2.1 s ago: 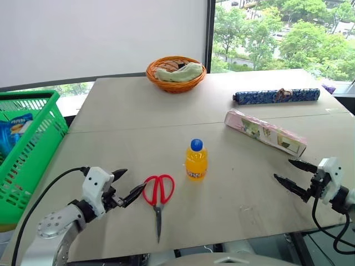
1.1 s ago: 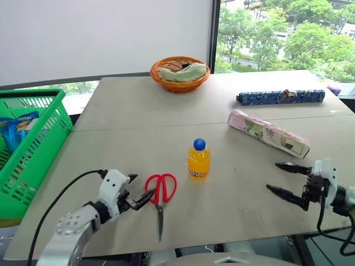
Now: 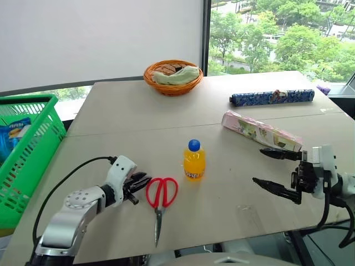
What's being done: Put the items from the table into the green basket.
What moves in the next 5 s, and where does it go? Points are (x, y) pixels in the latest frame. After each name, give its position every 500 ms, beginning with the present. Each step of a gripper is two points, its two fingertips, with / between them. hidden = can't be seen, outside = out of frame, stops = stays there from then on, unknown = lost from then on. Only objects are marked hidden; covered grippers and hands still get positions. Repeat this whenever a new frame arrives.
red-handled scissors: (160, 202) (161, 202) (157, 203) (155, 162) (138, 98) (124, 112) (118, 117) (121, 116) (121, 117) (120, 116) (131, 111)
orange soda bottle: (194, 161) (194, 161) (194, 161) (196, 162) (198, 165) (191, 163) (191, 162) (209, 161) (212, 141) (152, 99) (4, 75)
long pink printed package: (261, 132) (261, 132) (262, 133) (265, 133) (266, 132) (256, 129) (252, 128) (254, 129) (254, 129) (254, 129) (264, 131)
left gripper: (147, 173)/(152, 177) (147, 176)/(157, 186) (154, 180)/(156, 183) (146, 141)/(153, 142) (127, 71)/(141, 65) (152, 116)/(163, 129) (180, 152)/(183, 175) (199, 154)/(204, 175) (198, 140)/(207, 154) (140, 106)/(156, 111) (0, 89)/(19, 87)
right gripper: (259, 150)/(252, 178) (258, 151)/(251, 178) (260, 151)/(252, 177) (264, 138)/(252, 162) (271, 106)/(254, 126) (269, 119)/(253, 139) (265, 126)/(250, 146) (258, 128)/(245, 149) (257, 127)/(243, 149) (252, 124)/(239, 146) (231, 109)/(222, 136)

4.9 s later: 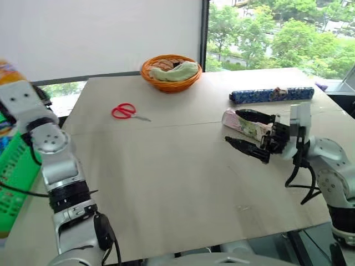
red-handled scissors: (128, 112) (146, 108) (151, 107) (147, 108) (114, 118) (79, 136) (107, 123) (136, 111) (143, 107) (135, 109) (136, 109)
orange soda bottle: (4, 75) hidden hidden (23, 169) (1, 206) hidden hidden (17, 168) (13, 173) (8, 183) (10, 180)
long pink printed package: (261, 130) (277, 136) (281, 140) (278, 139) (252, 129) (222, 122) (247, 127) (271, 133) (269, 129) (221, 98) (197, 80)
left gripper: (0, 78)/(19, 76) (0, 133)/(17, 127) (68, 108)/(94, 108) (161, 101)/(183, 108) (227, 111)/(233, 126) (193, 118)/(200, 138) (177, 120)/(187, 140) (160, 122)/(173, 142) (162, 116)/(177, 134) (185, 96)/(199, 102) (188, 94)/(198, 95)
right gripper: (235, 112)/(225, 137) (218, 99)/(210, 128) (232, 107)/(222, 130) (254, 117)/(240, 134) (280, 127)/(261, 141) (278, 125)/(264, 137) (274, 124)/(264, 134) (270, 123)/(263, 131) (258, 118)/(253, 123) (217, 92)/(212, 94) (205, 76)/(201, 78)

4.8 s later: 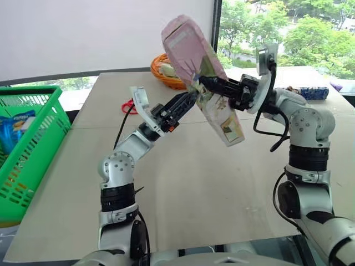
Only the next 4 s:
red-handled scissors: (136, 109) (136, 109) (135, 109) (133, 108) (137, 106) (138, 106) (138, 106) (146, 105) (153, 106)
orange soda bottle: (10, 179) (9, 182) (8, 184) (3, 183) (8, 178) (10, 179) (11, 178) (18, 169) (28, 161)
long pink printed package: (203, 80) (188, 80) (174, 79) (65, 39) (15, 67) (17, 108) (11, 122) (5, 120) (8, 120)
left gripper: (190, 92)/(199, 93) (185, 97)/(197, 98) (180, 101)/(195, 103) (55, 52)/(69, 54) (2, 67)/(16, 70) outside outside outside (0, 0)/(25, 0)
right gripper: (203, 78)/(199, 79) (208, 75)/(203, 77) (213, 72)/(208, 74) (213, 92)/(207, 107) (202, 91)/(197, 111) (201, 90)/(196, 110) (201, 92)/(196, 111) (201, 94)/(196, 112) (199, 94)/(195, 112)

